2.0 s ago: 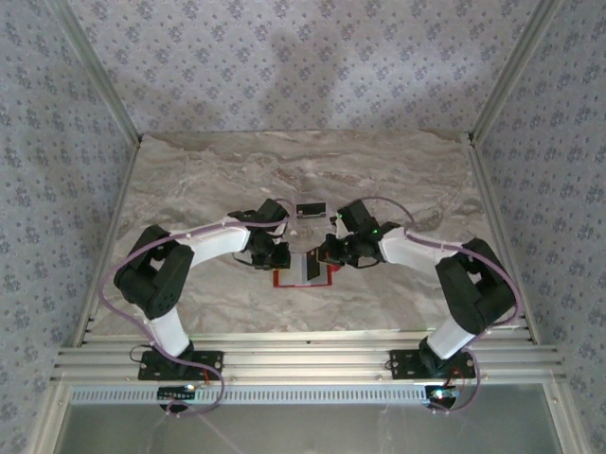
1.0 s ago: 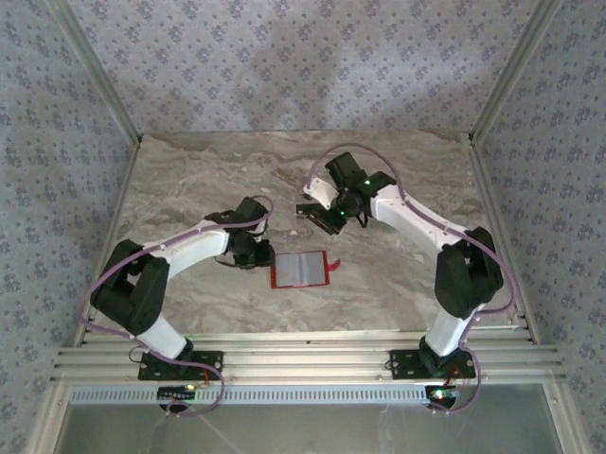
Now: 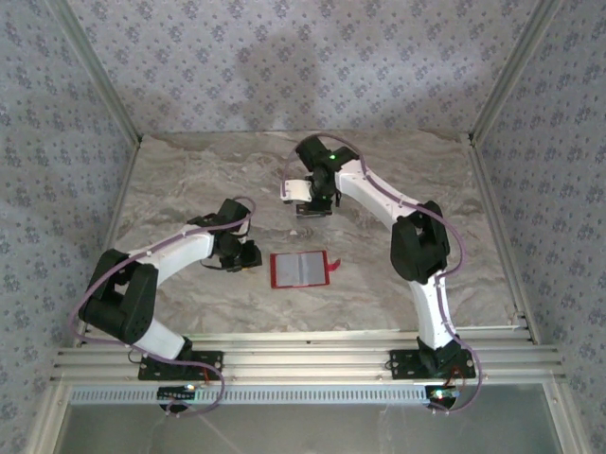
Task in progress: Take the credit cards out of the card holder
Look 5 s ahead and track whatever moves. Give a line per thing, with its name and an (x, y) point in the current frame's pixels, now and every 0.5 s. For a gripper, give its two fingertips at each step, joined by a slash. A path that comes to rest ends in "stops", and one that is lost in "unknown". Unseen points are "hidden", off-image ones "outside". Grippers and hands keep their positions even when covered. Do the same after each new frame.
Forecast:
robot's left gripper: (251, 266)/(258, 264) (251, 266)/(258, 264) (251, 266)/(258, 264) (252, 266)/(258, 264) (252, 264)/(259, 263) (255, 257)/(262, 255) (251, 257)/(259, 255) (239, 253)/(248, 250) (239, 253)/(248, 250) (241, 251)/(250, 248) (244, 251)/(252, 248)
robot's right gripper: (313, 207)/(313, 207) (312, 206)/(312, 205) (311, 211)/(311, 211) (308, 210)/(308, 204) (309, 195)/(309, 187) (302, 213)/(306, 208) (289, 235)/(295, 235) (276, 257)/(284, 257) (274, 266)/(282, 266) (278, 269)/(286, 269) (289, 269)/(298, 268)

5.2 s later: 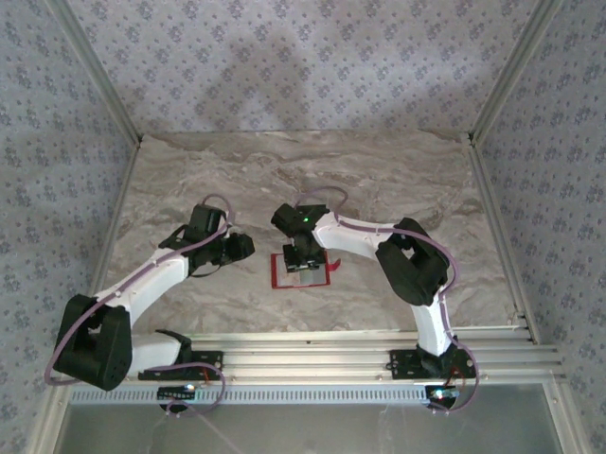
robot's left gripper: (244, 251)/(252, 248) (244, 251)/(252, 248) (255, 254)/(263, 252) (276, 259)/(280, 258) (283, 265)/(283, 265) (283, 267)/(283, 266) (282, 267)/(283, 267) (281, 268)/(281, 268) stops
robot's right gripper: (295, 269)/(305, 268) (305, 268)/(319, 265) (320, 270)/(334, 268) (319, 271)/(329, 271) (304, 264)/(313, 265) (296, 265)/(303, 267) (297, 265)/(304, 267) (300, 264)/(308, 266) (302, 262)/(307, 263) (300, 264)/(305, 265) (297, 266)/(301, 267)

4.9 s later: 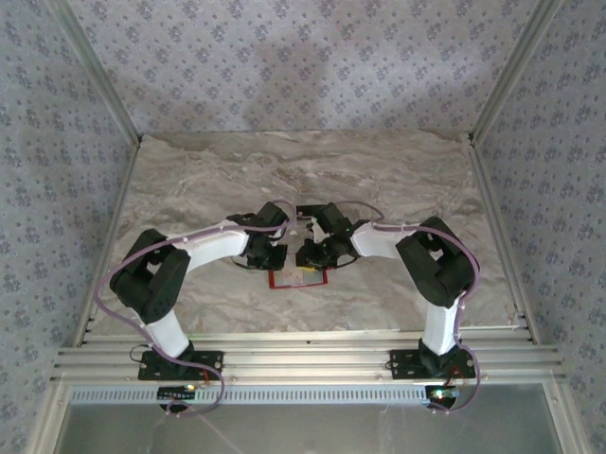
pale pink credit card: (293, 270) (293, 270) (299, 268) (313, 253) (326, 229) (326, 205) (316, 196) (315, 197) stops
robot's left gripper: (277, 267)/(277, 267) (277, 267)/(277, 267) (277, 266)/(278, 267) (275, 258)/(280, 258) (262, 259)/(268, 259) (256, 263)/(262, 262) (255, 264)/(262, 264) (255, 265)/(261, 264) (255, 265)/(261, 264) (255, 265)/(261, 264) (262, 268)/(266, 267)
robot's right gripper: (297, 266)/(301, 267) (300, 265)/(301, 265) (309, 262)/(309, 262) (320, 251)/(321, 251) (325, 222)/(326, 222) (325, 201)/(326, 200) (318, 195)/(318, 195) (313, 197)/(313, 196) (312, 204)/(311, 197) (314, 191)/(314, 183) (312, 188)/(318, 180)

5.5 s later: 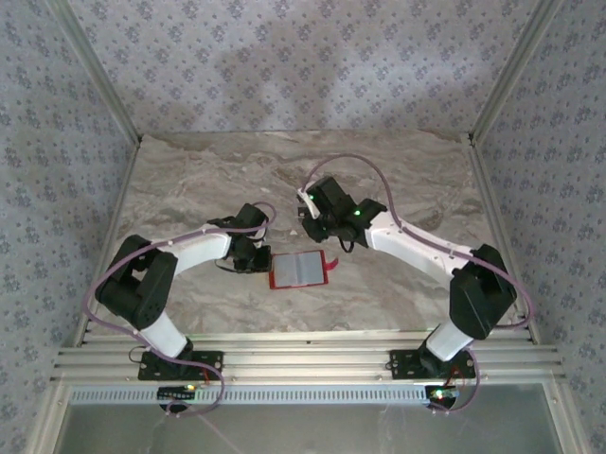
robot's left gripper: (265, 269)/(268, 269) (262, 266)/(265, 266) (242, 263)/(246, 262) (243, 263)/(247, 262) (245, 263)/(249, 262) (253, 262)/(257, 262) (264, 266)/(267, 265) (267, 263)/(270, 262) (275, 265)/(276, 265) (279, 270)/(279, 270) (277, 270)/(277, 270)
robot's right gripper: (310, 224)/(317, 220) (302, 250)/(308, 249) (274, 267)/(283, 267) (270, 272)/(279, 271) (274, 272)/(284, 271) (284, 273)/(294, 272) (294, 272)/(305, 271) (304, 268)/(316, 267) (303, 268)/(314, 266) (286, 269)/(297, 269) (284, 271)/(293, 271)

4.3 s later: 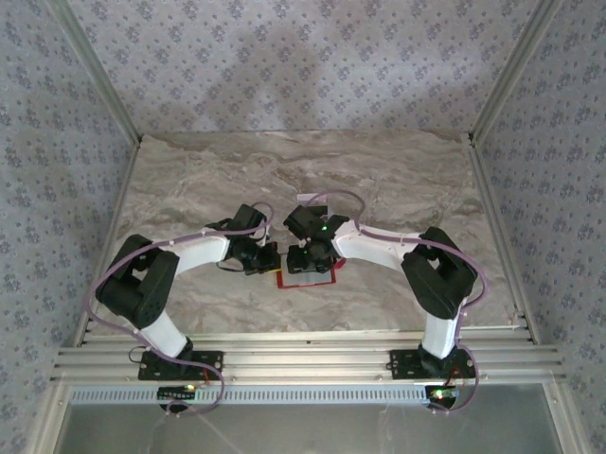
robot's right gripper: (294, 269)/(306, 268) (282, 271)/(292, 272) (288, 273)/(298, 273) (293, 273)/(309, 272) (305, 273)/(322, 271) (324, 266)/(340, 265) (304, 263)/(316, 263) (294, 268)/(304, 269) (293, 266)/(303, 267) (298, 264)/(307, 265) (292, 261)/(300, 262)

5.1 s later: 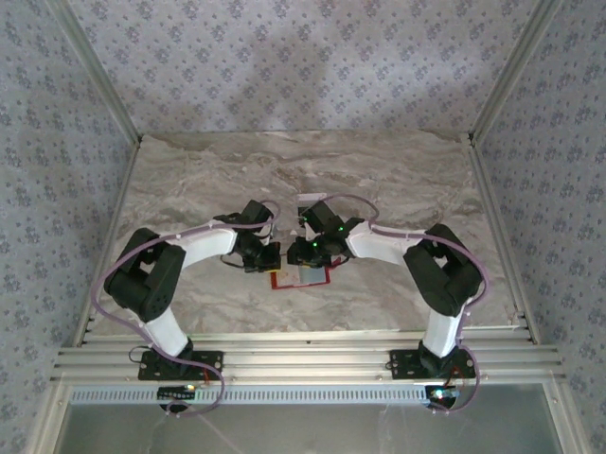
pale pink credit card: (288, 270) (289, 270) (291, 270) (293, 270) (293, 270) (293, 270) (295, 269) (296, 268) (300, 258) (308, 234) (315, 210)
robot's left gripper: (278, 269)/(278, 269) (278, 269)/(278, 269) (278, 269)/(278, 269) (277, 267)/(278, 267) (281, 267)/(281, 267) (280, 268)/(280, 268) (280, 268)/(280, 268) (280, 268)/(280, 268) (280, 268)/(280, 268) (279, 257)/(280, 257) (261, 264)/(261, 264)
robot's right gripper: (290, 262)/(298, 263) (290, 266)/(298, 267) (296, 266)/(303, 267) (298, 259)/(306, 261) (299, 263)/(305, 264) (299, 266)/(305, 267) (297, 266)/(301, 267) (296, 265)/(298, 266) (310, 261)/(311, 261) (321, 236)/(321, 236) (323, 210)/(323, 210)

